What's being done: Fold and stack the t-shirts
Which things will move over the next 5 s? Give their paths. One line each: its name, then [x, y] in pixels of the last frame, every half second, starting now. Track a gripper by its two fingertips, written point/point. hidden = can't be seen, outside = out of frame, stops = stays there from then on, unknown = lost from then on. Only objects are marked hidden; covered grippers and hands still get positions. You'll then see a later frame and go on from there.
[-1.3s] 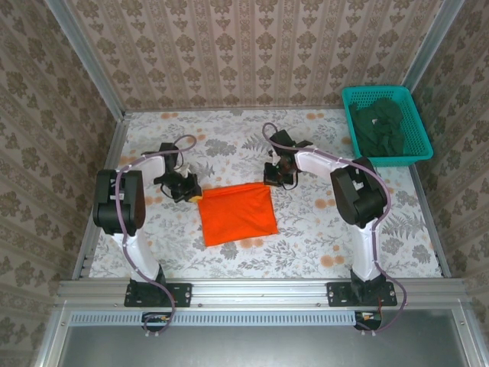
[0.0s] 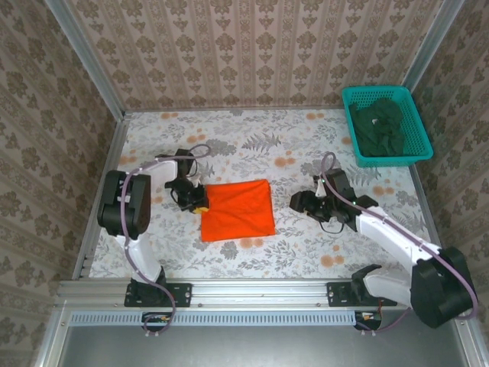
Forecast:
folded orange t-shirt: [238, 210] [203, 170] [177, 147] [163, 140] [158, 141] stops
robot's left gripper: [204, 212]/[207, 211] [182, 163]/[182, 163] [143, 139]/[143, 139] [136, 136]/[136, 136] [119, 137]/[142, 131] [157, 136]/[185, 127] [131, 190]/[159, 176] [107, 186]/[128, 166] [125, 198]/[150, 186] [134, 189]/[160, 182] [146, 181]/[172, 179]
robot's right gripper: [291, 204]/[303, 209] [305, 212]/[317, 218] [309, 209]/[321, 217] [305, 201]/[318, 210] [305, 197]/[319, 206] [330, 182]/[357, 193] [346, 189]/[376, 198] [343, 177]/[371, 185] [341, 175]/[369, 182] [329, 169]/[356, 172] [328, 177]/[354, 177]

